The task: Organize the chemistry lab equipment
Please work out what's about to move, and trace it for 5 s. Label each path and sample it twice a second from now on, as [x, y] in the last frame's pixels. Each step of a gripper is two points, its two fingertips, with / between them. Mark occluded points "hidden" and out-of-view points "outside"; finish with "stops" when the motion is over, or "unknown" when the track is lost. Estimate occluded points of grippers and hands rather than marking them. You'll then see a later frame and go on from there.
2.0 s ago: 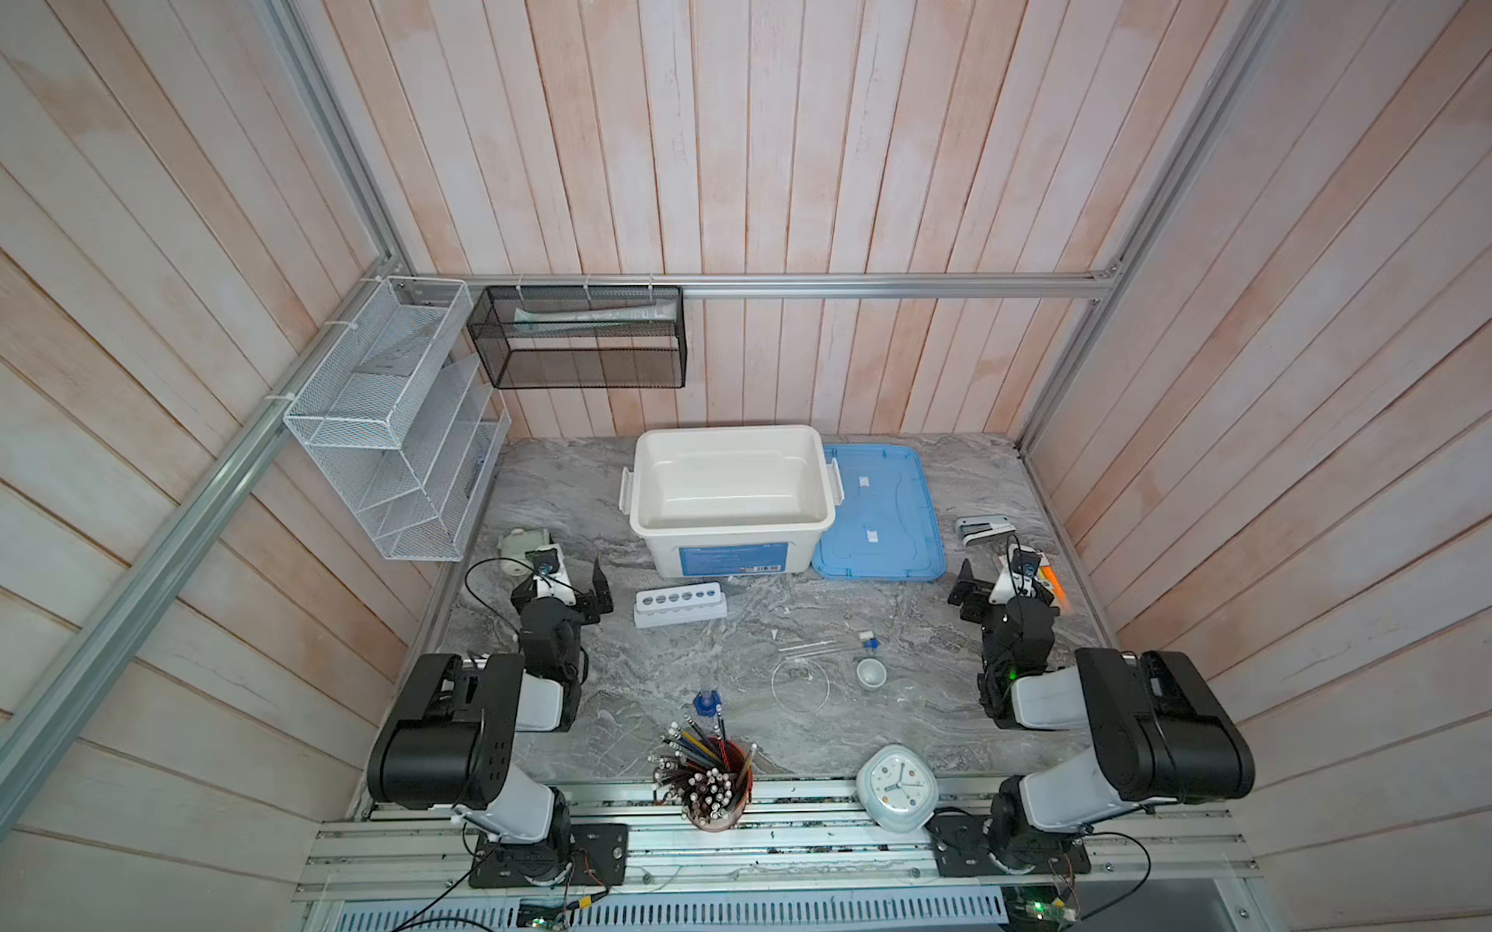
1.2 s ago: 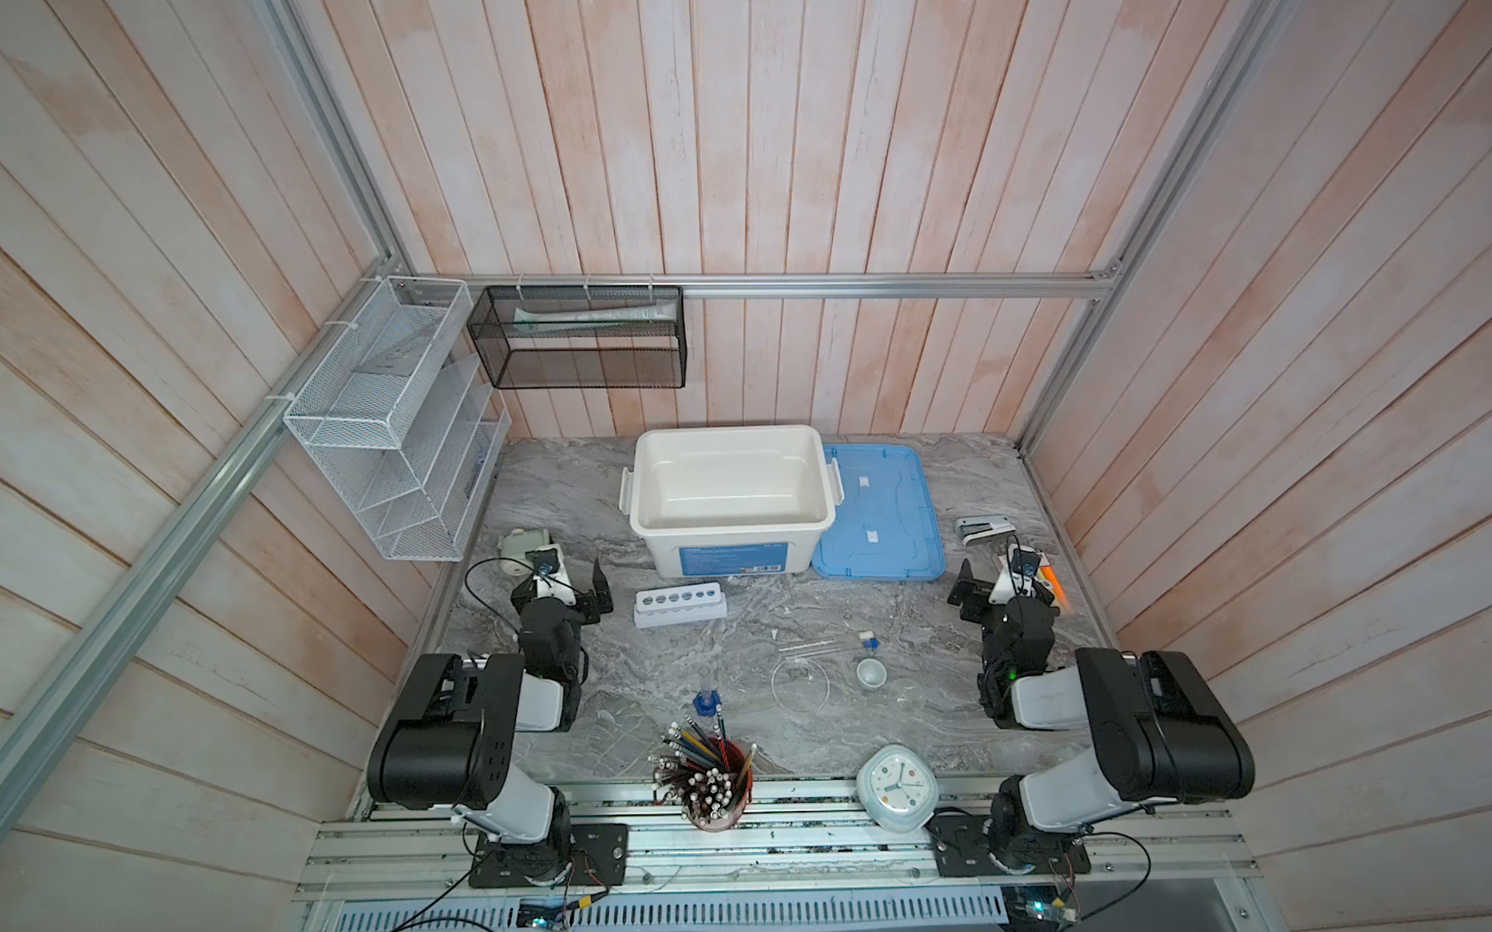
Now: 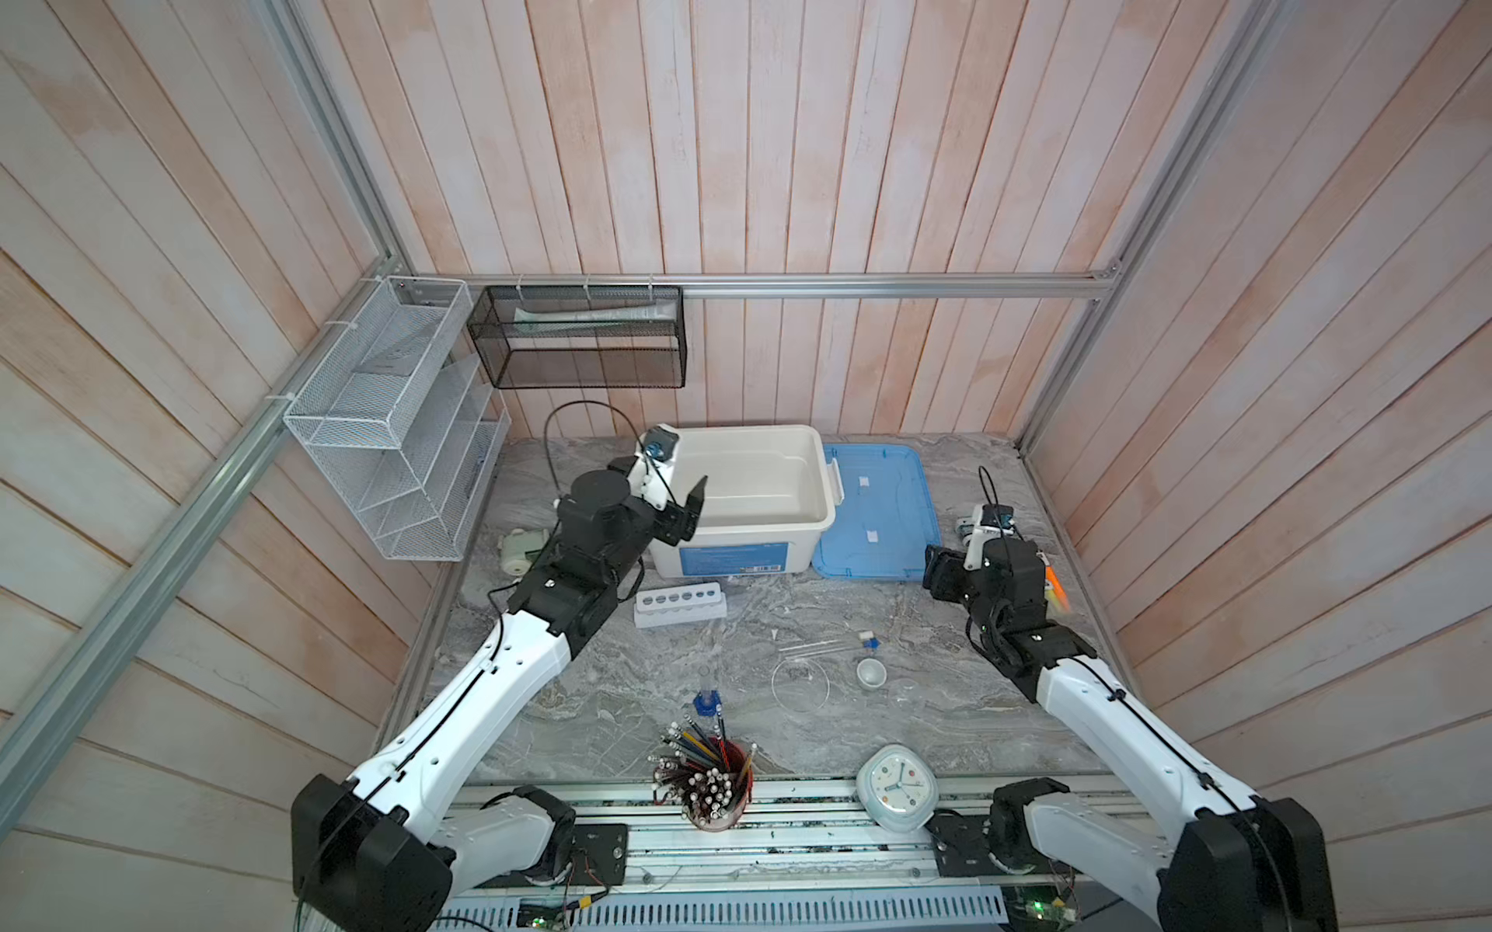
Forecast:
white-capped test tube: [809, 645] [809, 645] [809, 645] hidden hidden hidden hidden hidden hidden [825, 630] [836, 608]
robot's left gripper: [652, 457]/[703, 480] [779, 549]/[792, 575] [809, 590]/[814, 608] [820, 617]/[823, 634] [816, 626]/[819, 642] [814, 630]/[817, 646] [812, 629]/[816, 647] [812, 628]/[815, 646] [815, 630]/[816, 640] [815, 627]/[817, 635] [819, 591]/[823, 599]

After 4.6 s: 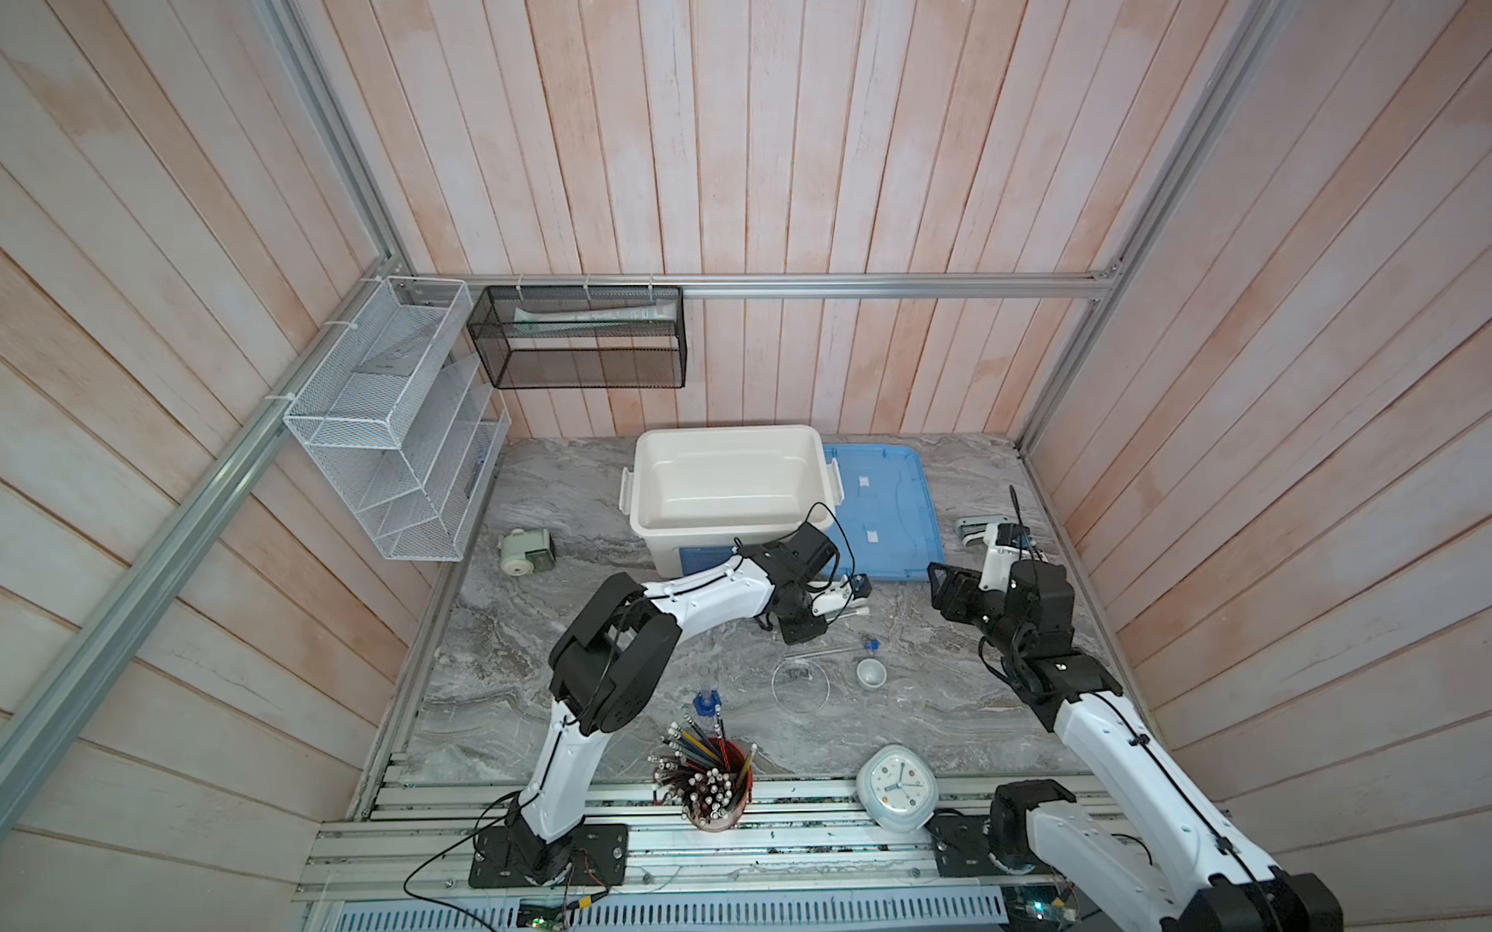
white-capped test tube: [835, 620] [837, 604] [839, 588] [839, 582] [838, 584] [836, 587] [835, 591] [834, 594] [832, 594] [822, 599] [816, 599]
robot's right gripper: [932, 565]/[964, 573] [936, 559]/[967, 567] [897, 558]/[926, 560] [875, 563]/[904, 563] [868, 568]/[898, 567] [876, 569]/[908, 567] [875, 565]/[907, 563] [873, 567]/[905, 565] [866, 573]/[897, 569] [852, 579]/[883, 575] [847, 575]/[877, 572]

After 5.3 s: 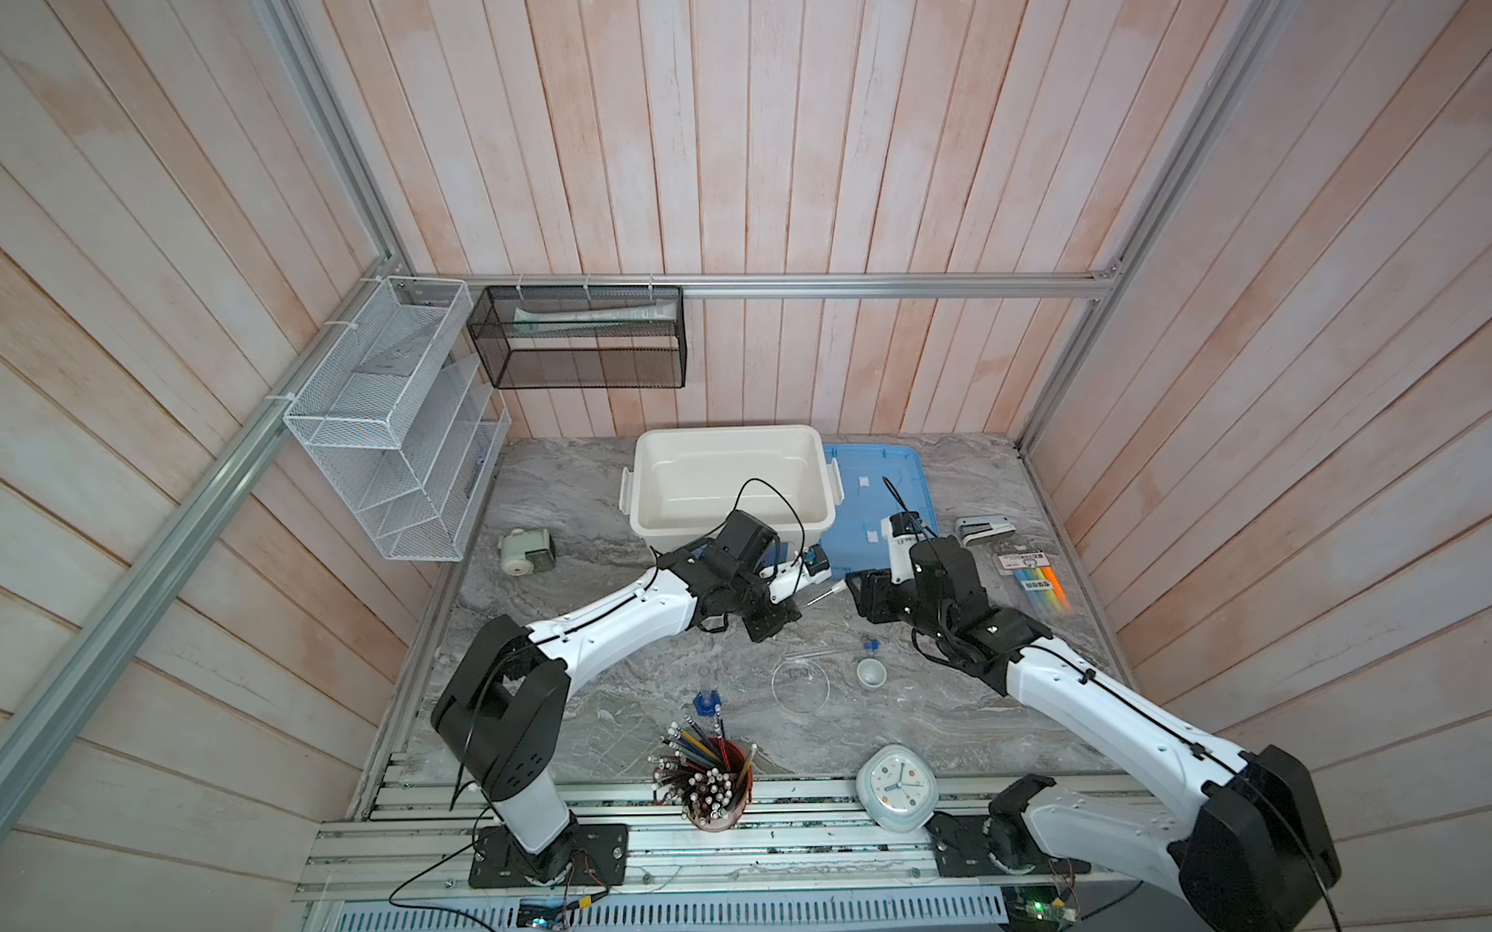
white-capped test tube: [814, 599] [818, 589] [793, 553] [788, 547] [788, 548] [783, 549] [781, 548] [736, 549] [670, 555] [643, 568] [640, 574]
robot's left gripper: [794, 609]/[798, 616] [800, 600]/[804, 608] [779, 567]/[784, 574] [778, 566]/[781, 573] [777, 568]/[779, 574] [776, 567]/[779, 574] [767, 554]/[780, 581] [601, 488]/[658, 502] [497, 542]/[561, 529] stops
robot's right gripper: [847, 578]/[877, 575] [853, 566]/[888, 564] [876, 537]/[915, 531] [800, 563]/[824, 544] [783, 549]/[798, 534] [784, 541]/[790, 535] [780, 539]/[785, 534] [736, 532]/[742, 526] [654, 548]/[659, 541] [626, 558]/[632, 551] [626, 559]/[631, 553]

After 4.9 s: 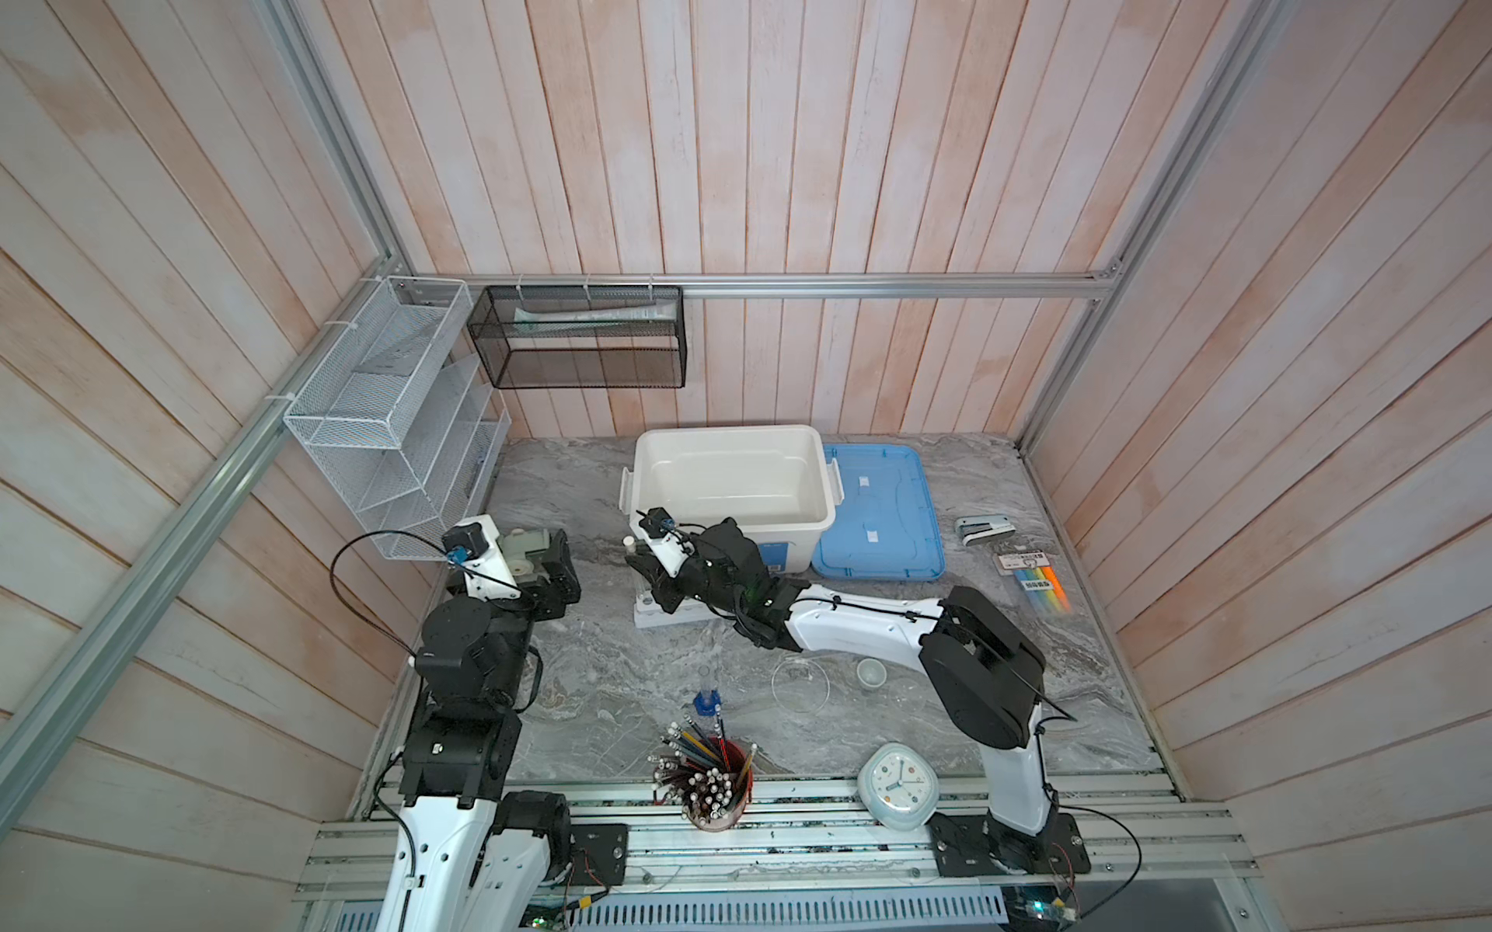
robot's left gripper: [499, 545]/[563, 534] [501, 545]/[564, 534] [503, 545]/[566, 534] [504, 545]/[567, 534] [504, 544]/[567, 534] [515, 536]/[577, 529] [675, 480]/[727, 507] [797, 526]/[827, 570] [843, 582]/[864, 626] [849, 599]/[867, 638] [830, 619]/[843, 651]
robot's right gripper: [626, 559]/[631, 552] [630, 565]/[636, 558] [632, 568]/[637, 562] [638, 577]/[643, 571] [636, 581]/[648, 568] [671, 551]/[692, 531] [833, 511]/[858, 503] [942, 514]/[968, 515] [963, 523]/[989, 527] [962, 536]/[987, 540] [962, 542]/[986, 548]

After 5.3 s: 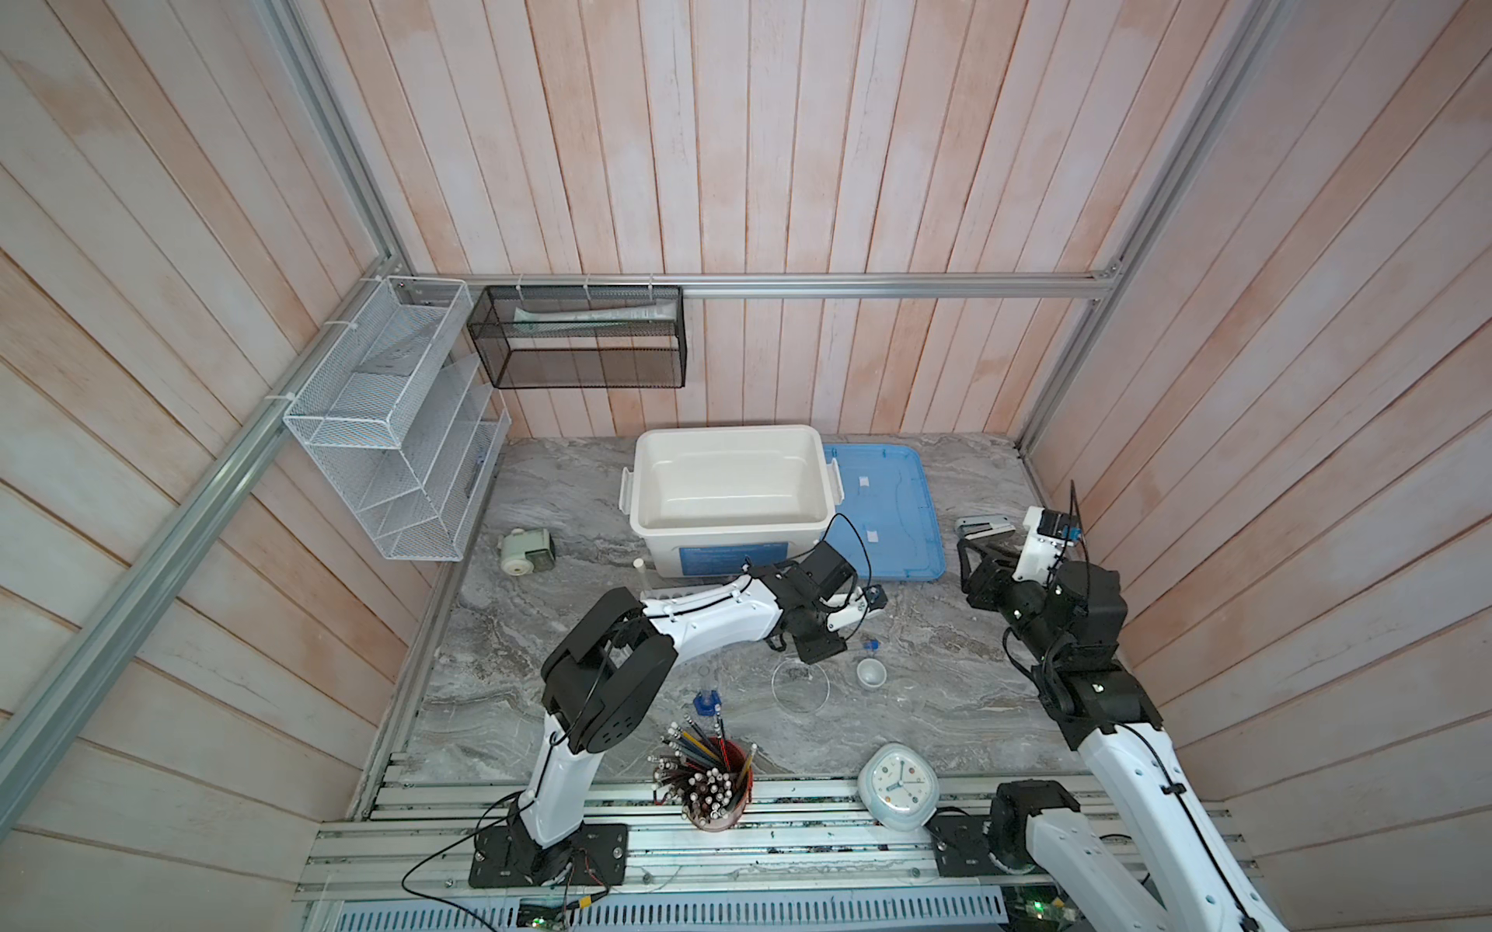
blue-capped test tube: [835, 655] [835, 655] [835, 655] [835, 653] [833, 650] [823, 615] [819, 574] [825, 557] stops
robot's left gripper: [824, 621]/[835, 652] [818, 625]/[827, 654] [814, 635]/[822, 661] [815, 642]/[820, 657] [818, 644]/[820, 651] [805, 613]/[808, 620] [801, 578]/[805, 584] [810, 572]/[813, 578] stops
robot's right gripper: [963, 541]/[987, 546] [960, 546]/[983, 552] [959, 550]/[981, 556] [958, 552]/[980, 559] [960, 551]/[981, 557] [959, 551]/[981, 557] [924, 558]/[943, 559] [865, 562]/[877, 555] [854, 551]/[865, 544] stops

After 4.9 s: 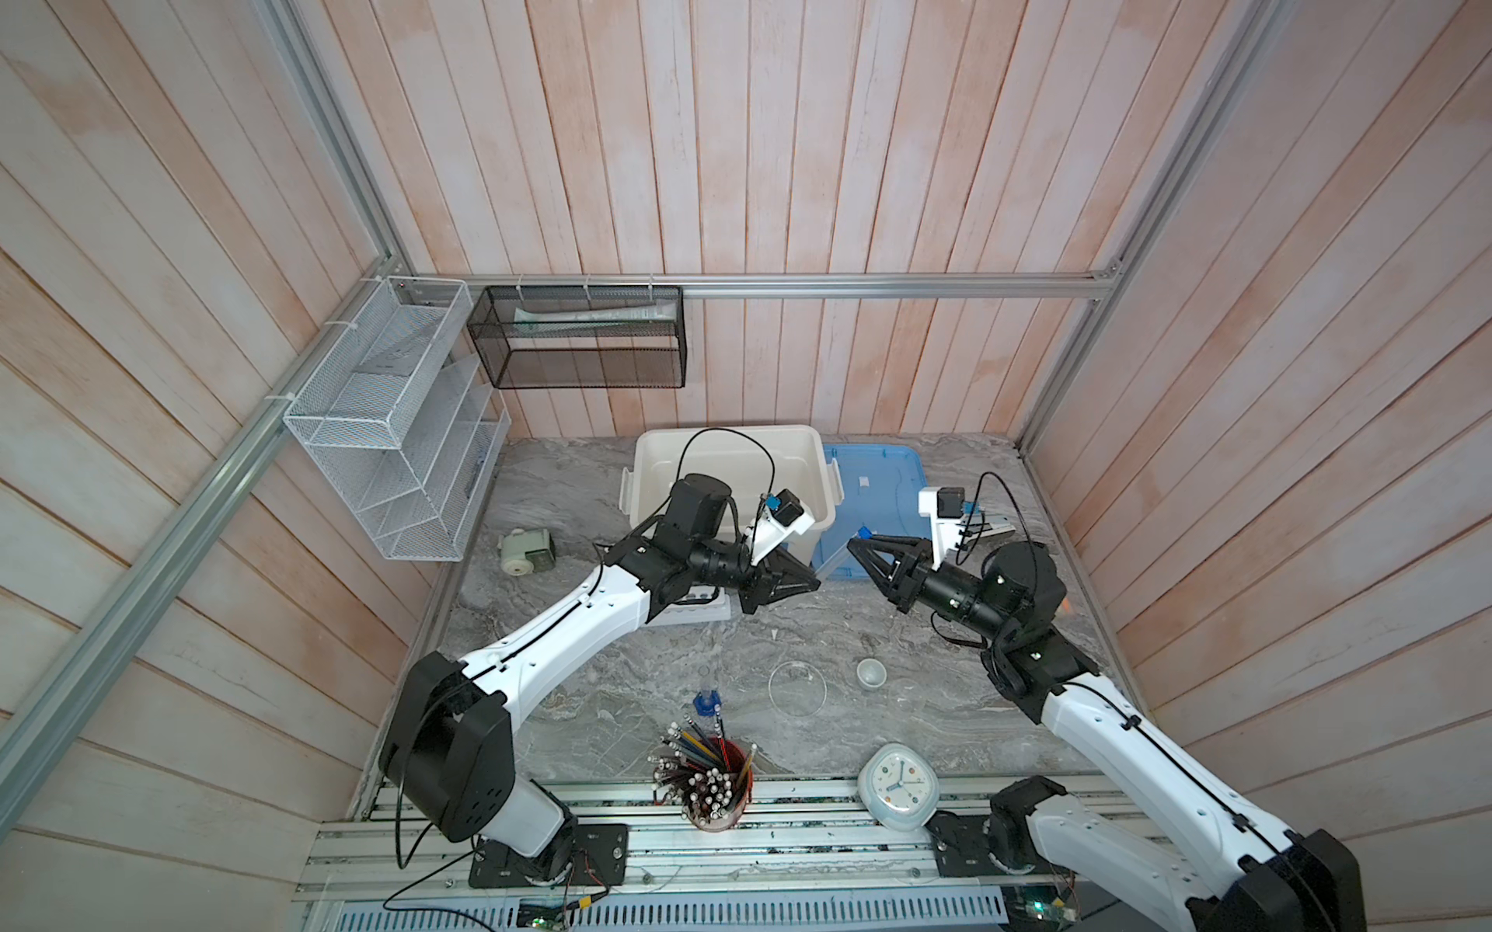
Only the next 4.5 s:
blue-capped test tube: [832, 562] [832, 563] [808, 557] [733, 560] [683, 566] [674, 566] [667, 566] [665, 567] stops
robot's left gripper: [815, 579]/[818, 585] [811, 567]/[821, 593] [756, 515]/[785, 559] [591, 500]/[652, 521] [566, 520]/[631, 531] stops
robot's right gripper: [851, 541]/[856, 538] [850, 541]/[853, 538] [825, 530]/[830, 526] [726, 532]/[732, 526] [674, 539]/[679, 533] [665, 536]/[671, 531] [659, 536]/[665, 531] [657, 537]/[663, 533] stops

